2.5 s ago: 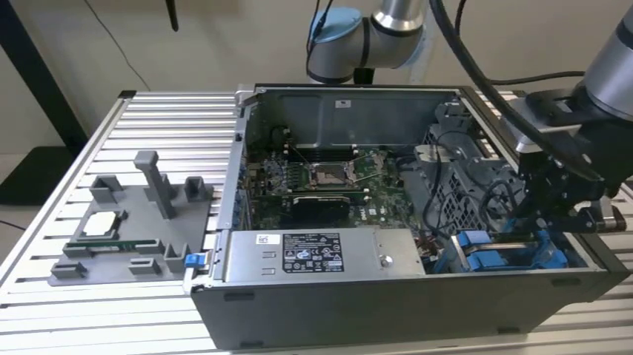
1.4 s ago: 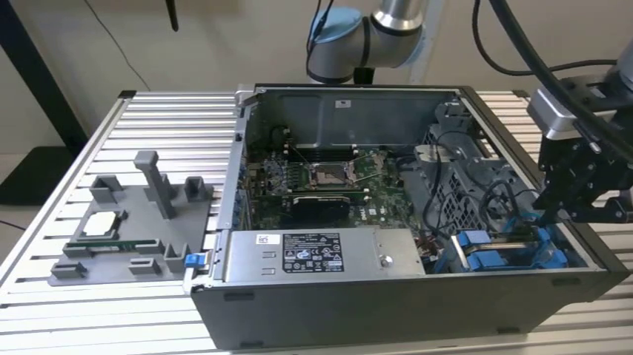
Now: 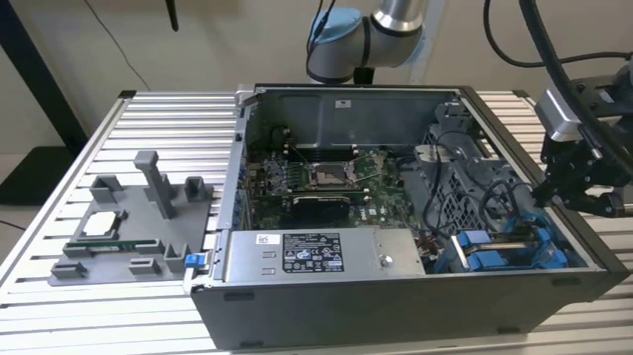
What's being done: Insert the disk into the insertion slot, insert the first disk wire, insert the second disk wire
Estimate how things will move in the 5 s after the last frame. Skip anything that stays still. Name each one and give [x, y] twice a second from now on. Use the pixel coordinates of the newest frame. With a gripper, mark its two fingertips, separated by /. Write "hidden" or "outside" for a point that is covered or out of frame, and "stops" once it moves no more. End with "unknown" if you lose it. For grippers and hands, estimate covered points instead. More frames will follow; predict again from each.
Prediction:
black disk power cable: [502, 198] [502, 196] [502, 195] [498, 192] [494, 192] [494, 194] [492, 197] [491, 200] stops
gripper: [544, 199]/[545, 201] [542, 196]/[542, 196] [543, 189]/[543, 189] [537, 182]/[537, 182] [524, 181]/[524, 181] [520, 191]/[520, 191] [516, 200]/[516, 200] [504, 204]/[504, 204] [493, 208]/[493, 208] [497, 209]/[497, 209] [504, 210]/[504, 210]

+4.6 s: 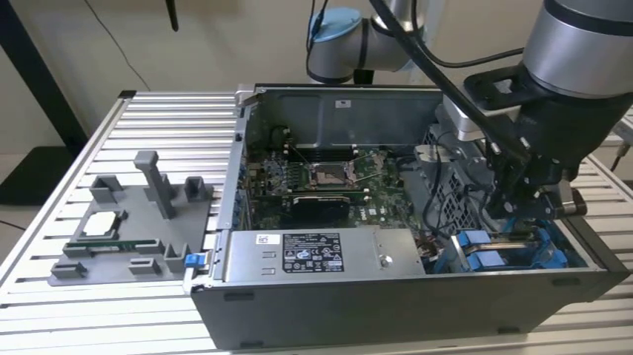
gripper: [499, 209]/[499, 209] [505, 210]/[505, 210] [512, 211]/[512, 211] [511, 213]/[511, 213] [507, 219]/[507, 219] [507, 222]/[507, 222] [508, 224]/[508, 224] [508, 227]/[508, 227] [509, 229]/[509, 229] stops

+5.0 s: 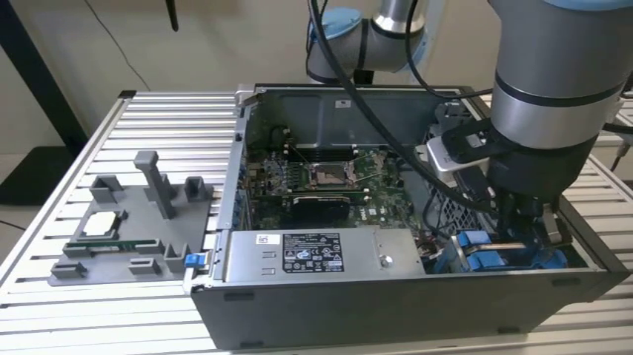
gripper: [508, 233]/[508, 233] [504, 230]/[504, 230] [495, 191]/[529, 249] [500, 181]/[537, 242] [501, 178]/[540, 238] [500, 171]/[535, 233] [512, 201]/[512, 201] [513, 206]/[513, 206] [515, 212]/[515, 212] [510, 214]/[510, 214] [510, 212]/[510, 212]

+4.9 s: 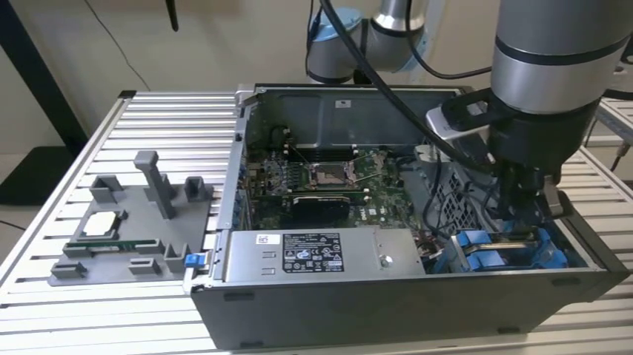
gripper: [510, 214]/[510, 214] [496, 175]/[530, 232] [494, 166]/[526, 226] [492, 155]/[520, 216] [491, 146]/[515, 208] [500, 178]/[500, 178] [502, 181]/[502, 181] [499, 190]/[499, 190] [499, 202]/[499, 202] [501, 213]/[501, 213] [511, 216]/[511, 216]

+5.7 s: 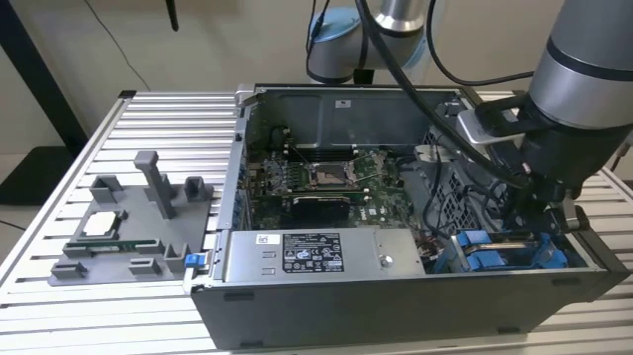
gripper: [513, 220]/[513, 220] [512, 218]/[512, 218] [507, 208]/[507, 208] [495, 163]/[519, 225] [501, 188]/[501, 188] [504, 192]/[504, 192] [503, 198]/[503, 198] [501, 208]/[501, 208] [505, 217]/[505, 217] stops

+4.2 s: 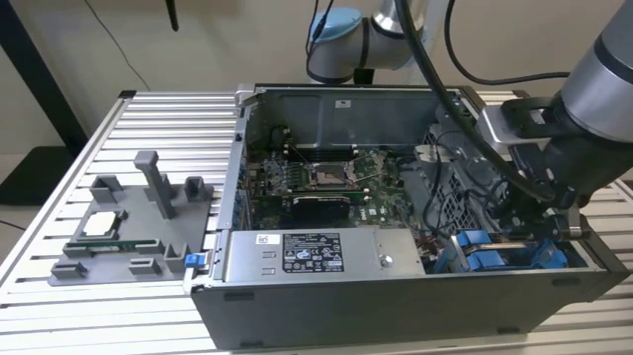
gripper: [507, 218]/[507, 218] [506, 220]/[506, 220] [507, 221]/[507, 221] [508, 223]/[508, 223] [508, 224]/[508, 224] [508, 225]/[508, 225] [508, 225]/[508, 225] [508, 226]/[508, 226] [512, 219]/[512, 219] [517, 211]/[517, 211] [515, 164]/[548, 229]

